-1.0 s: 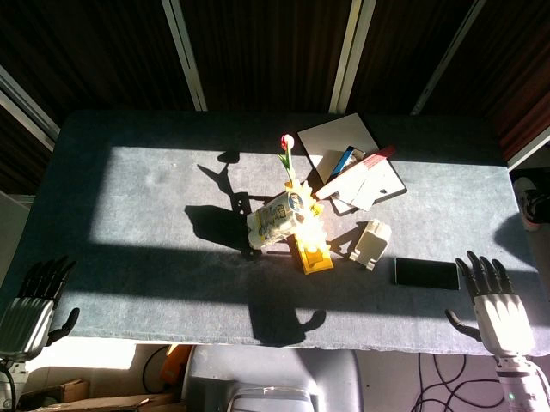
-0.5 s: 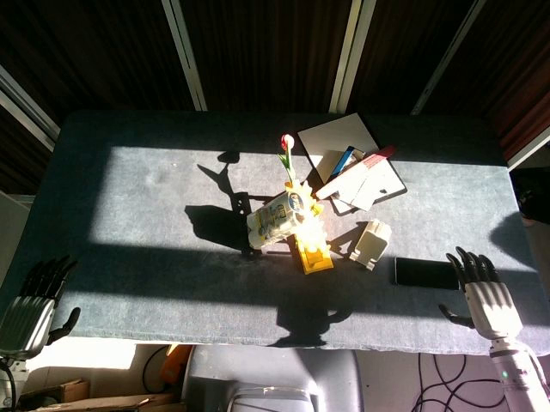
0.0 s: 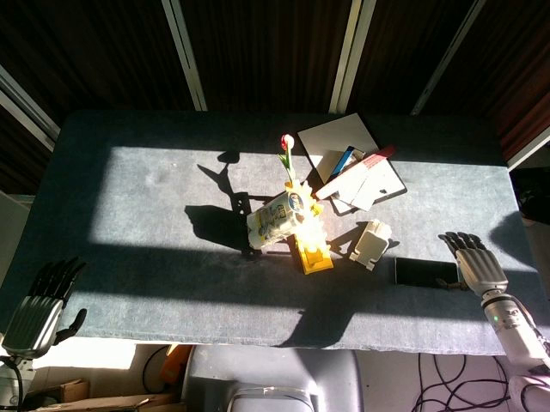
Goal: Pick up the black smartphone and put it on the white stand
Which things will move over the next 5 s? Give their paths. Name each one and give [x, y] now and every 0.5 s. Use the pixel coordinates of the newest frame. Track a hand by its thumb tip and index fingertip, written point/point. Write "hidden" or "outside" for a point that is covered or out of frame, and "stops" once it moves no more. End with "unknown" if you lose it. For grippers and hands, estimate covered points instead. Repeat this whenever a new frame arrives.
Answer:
black smartphone: [427, 274] [427, 274] [427, 274] [427, 274] [427, 274] [427, 274] [428, 275] [427, 275] [428, 272] [433, 260] [428, 243]
right robot hand: [437, 281]/[439, 236] [426, 286]/[424, 245] [422, 289]/[423, 248] [420, 288]/[421, 249] [419, 289]/[420, 251] [419, 289]/[421, 251] [419, 291]/[422, 253] [419, 293]/[420, 257] [421, 289]/[420, 255] [426, 278]/[420, 245] [422, 262]/[406, 234]

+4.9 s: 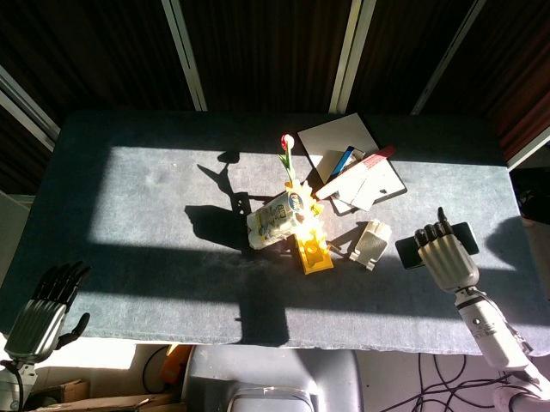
black smartphone: [437, 245] [393, 233] [381, 234] [380, 236] [377, 240] [376, 241] [377, 241] [379, 239] [383, 238] stops
right robot hand: [429, 266]/[417, 234] [396, 246]/[365, 234] [390, 245]/[356, 238] [389, 248]/[354, 241] [386, 251]/[352, 245] [385, 252]/[352, 246] [386, 251]/[352, 246] [388, 250]/[352, 245] [389, 246]/[348, 239] [389, 243]/[349, 238] [389, 234]/[342, 241]

